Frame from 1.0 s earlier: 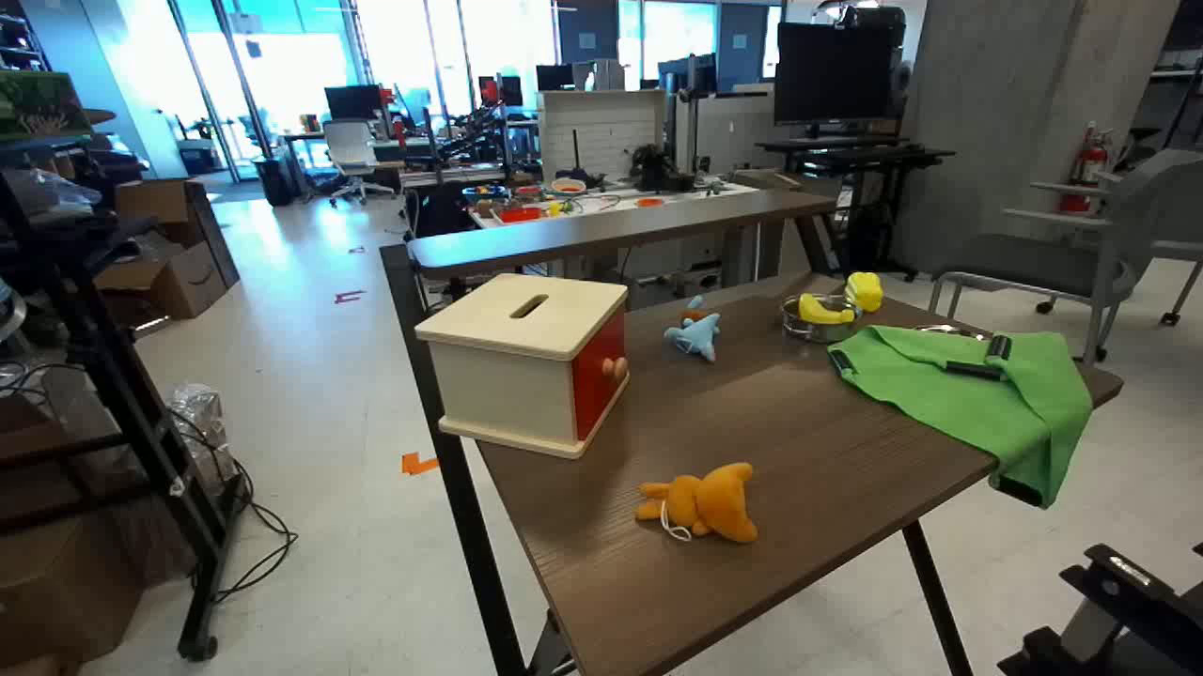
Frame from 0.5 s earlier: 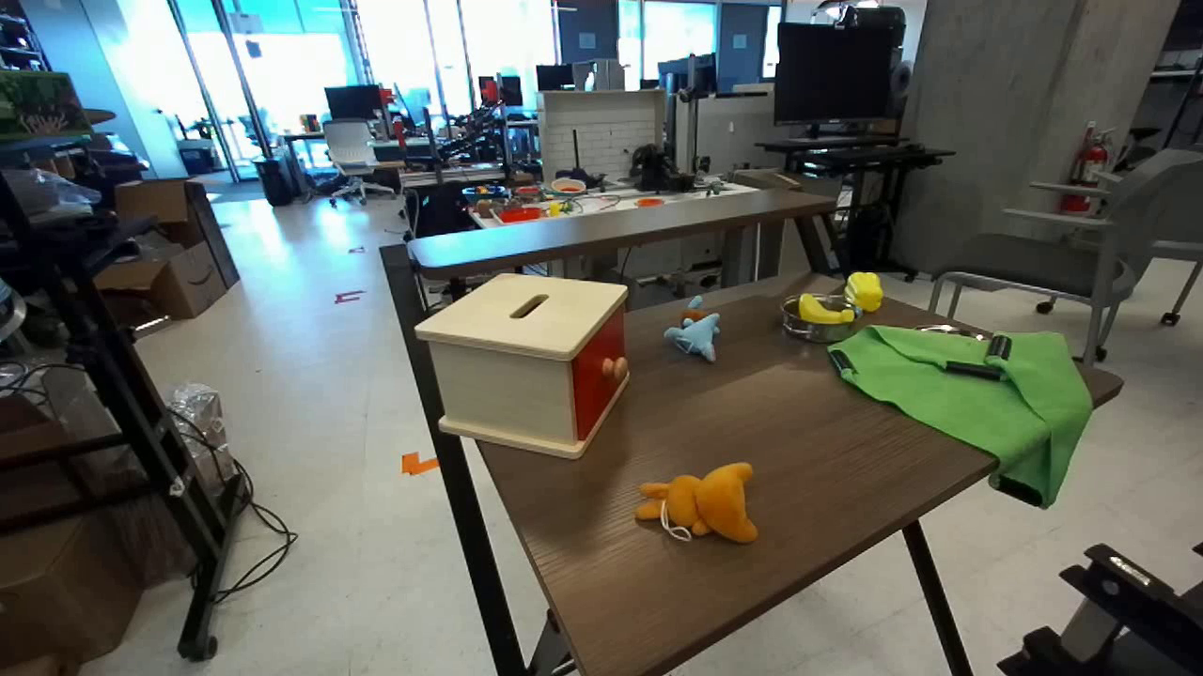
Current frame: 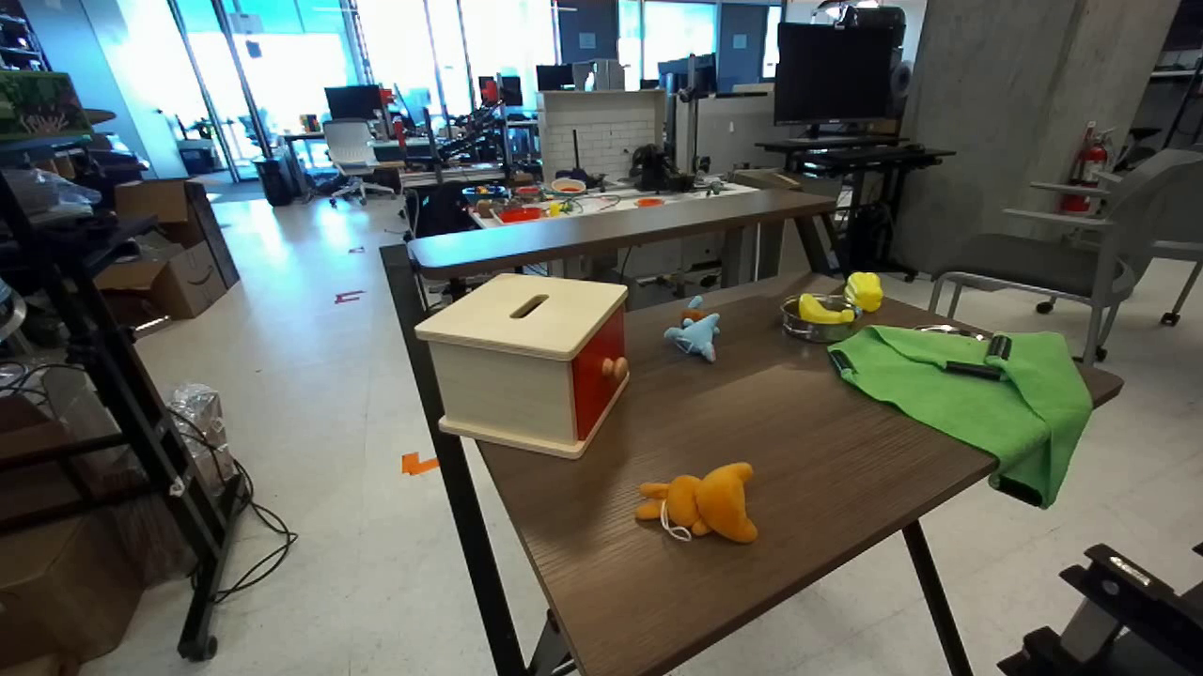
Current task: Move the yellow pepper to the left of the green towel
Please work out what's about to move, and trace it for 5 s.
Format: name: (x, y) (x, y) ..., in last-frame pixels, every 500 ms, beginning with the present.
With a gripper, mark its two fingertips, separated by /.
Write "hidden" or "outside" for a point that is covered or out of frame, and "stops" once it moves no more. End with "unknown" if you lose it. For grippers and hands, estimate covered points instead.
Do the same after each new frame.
yellow pepper: (863, 291) (863, 291) (863, 291) (863, 291) (863, 291) (863, 291) (863, 291) (863, 291) (867, 288) (862, 260) (848, 240)
gripper: outside outside outside/(1180, 27) (1115, 137)/(1023, 137) (1003, 168)/(921, 161) (939, 219)/(866, 210) (905, 257)/(838, 249) (899, 281)/(836, 275) (892, 293)/(858, 292) (883, 264)/(849, 263) (857, 218)/(823, 221)

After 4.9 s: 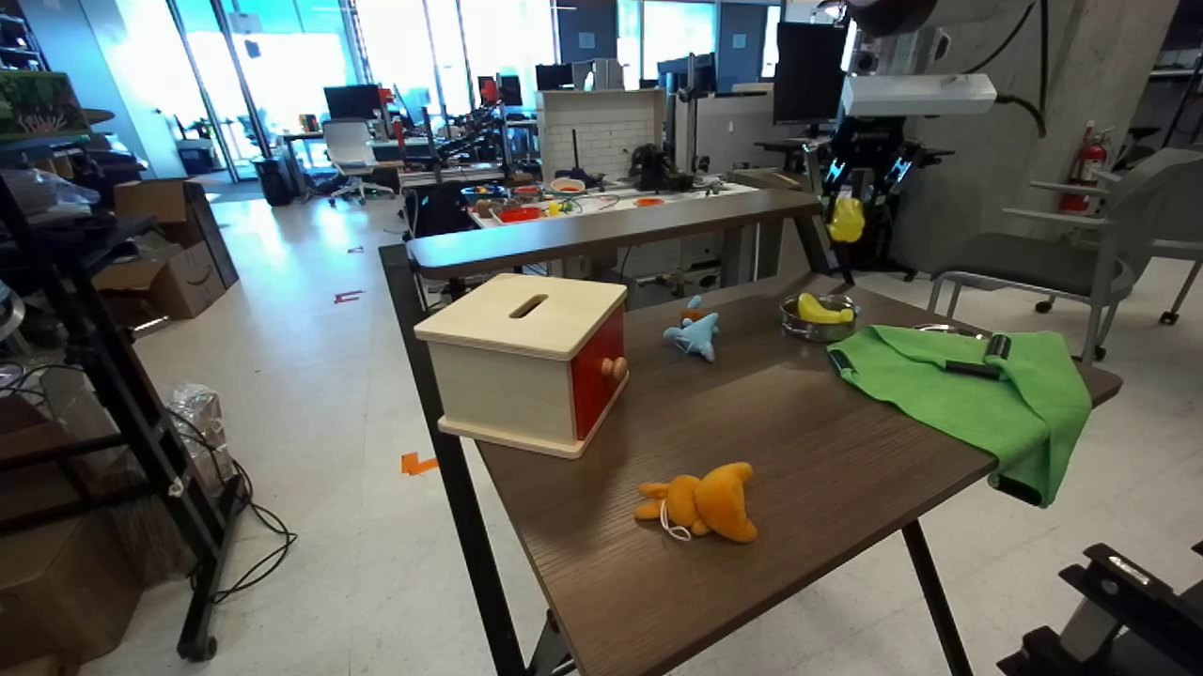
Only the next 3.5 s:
yellow pepper: (848, 220) (849, 295) (850, 370) (852, 439) (859, 433) stops
gripper: (863, 221)/(829, 222) (849, 258)/(815, 266) (852, 390)/(823, 414) (851, 417)/(826, 448) (861, 406)/(837, 435) (869, 398)/(838, 432) (878, 374)/(827, 426) (868, 363)/(817, 412)

